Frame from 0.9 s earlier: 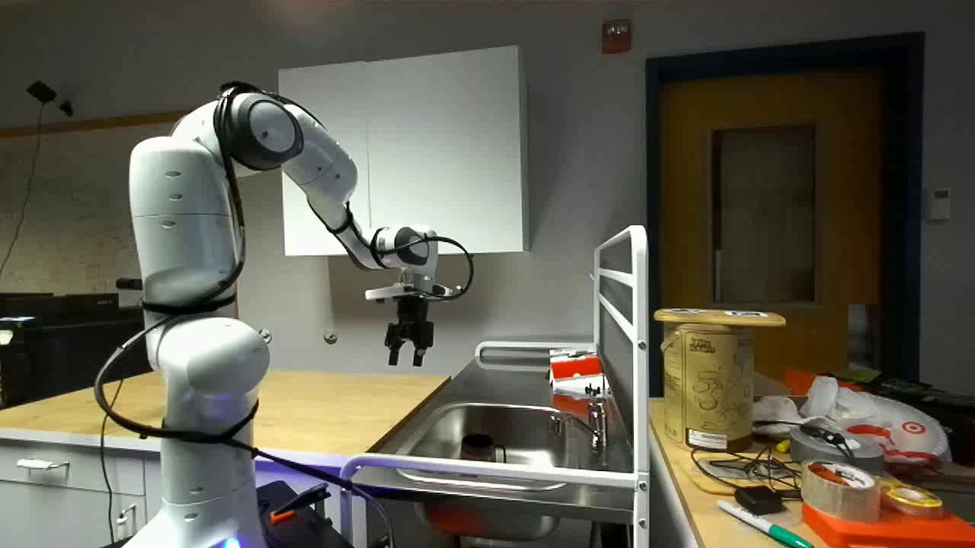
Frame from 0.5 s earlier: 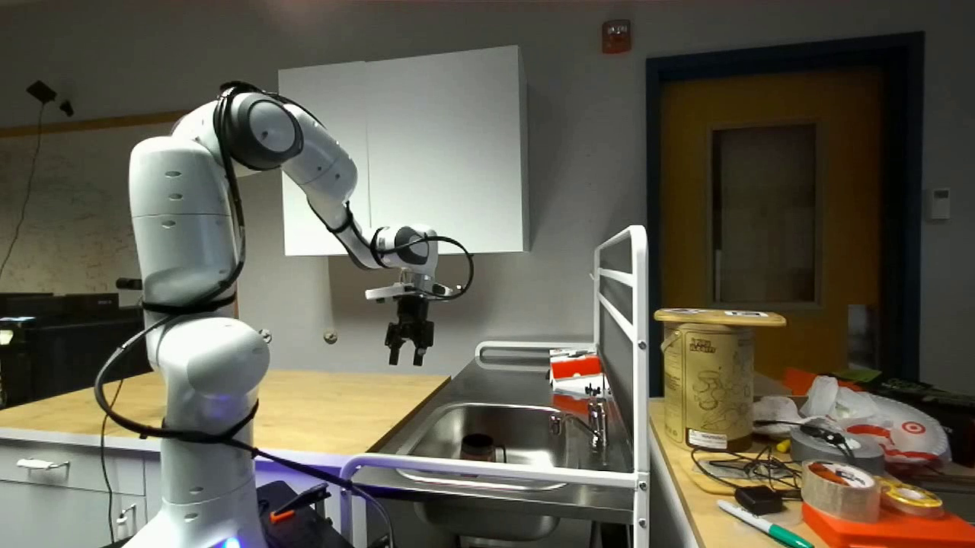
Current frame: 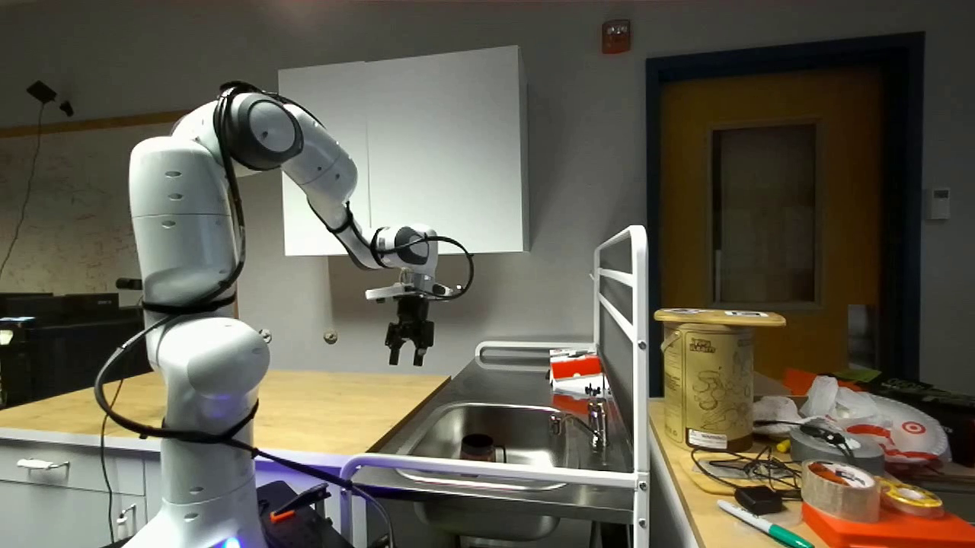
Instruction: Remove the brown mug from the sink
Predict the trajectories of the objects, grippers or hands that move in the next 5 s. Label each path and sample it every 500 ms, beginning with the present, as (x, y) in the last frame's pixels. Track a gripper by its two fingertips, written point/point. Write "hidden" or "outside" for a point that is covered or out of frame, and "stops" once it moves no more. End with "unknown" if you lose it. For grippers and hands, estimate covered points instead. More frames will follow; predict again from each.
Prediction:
gripper: (418, 364)/(395, 364) (436, 373)/(415, 370) (475, 383)/(461, 375) (493, 388)/(489, 374) (506, 412)/(512, 398) (483, 415)/(498, 405) (481, 427)/(499, 419) (482, 446)/(503, 438) (480, 465)/(498, 458) (487, 455)/(494, 452) (489, 440)/(491, 439)

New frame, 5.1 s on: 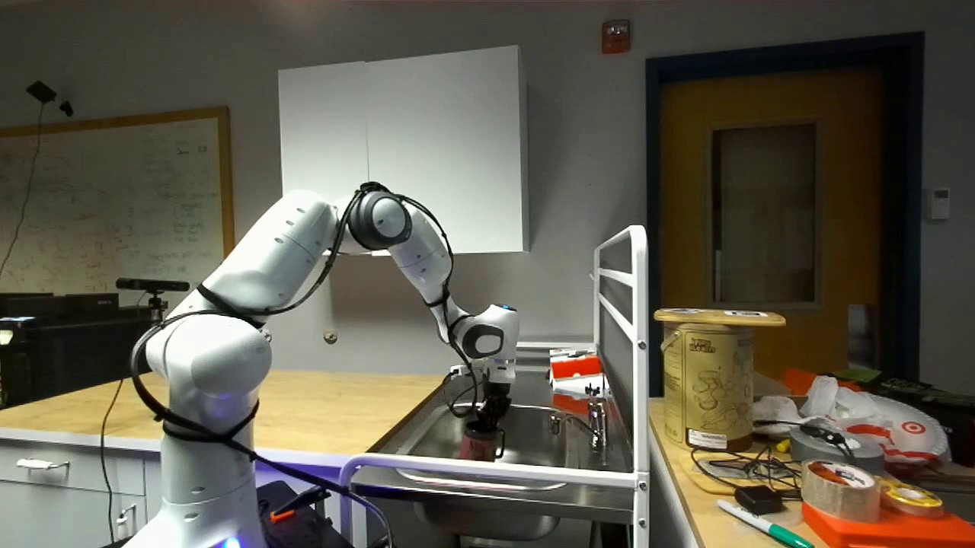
brown mug: (481, 444) (500, 407) (521, 349) (535, 303) (542, 320) (550, 335) (562, 354) (569, 370) (575, 380) (580, 383) (582, 387)
gripper: (490, 436)/(492, 435) (507, 394)/(509, 393) (527, 334)/(528, 333) (538, 287)/(539, 286) (545, 305)/(545, 304) (552, 324)/(553, 323) (564, 343)/(564, 342) (571, 362)/(571, 361) (579, 370)/(579, 368) stops

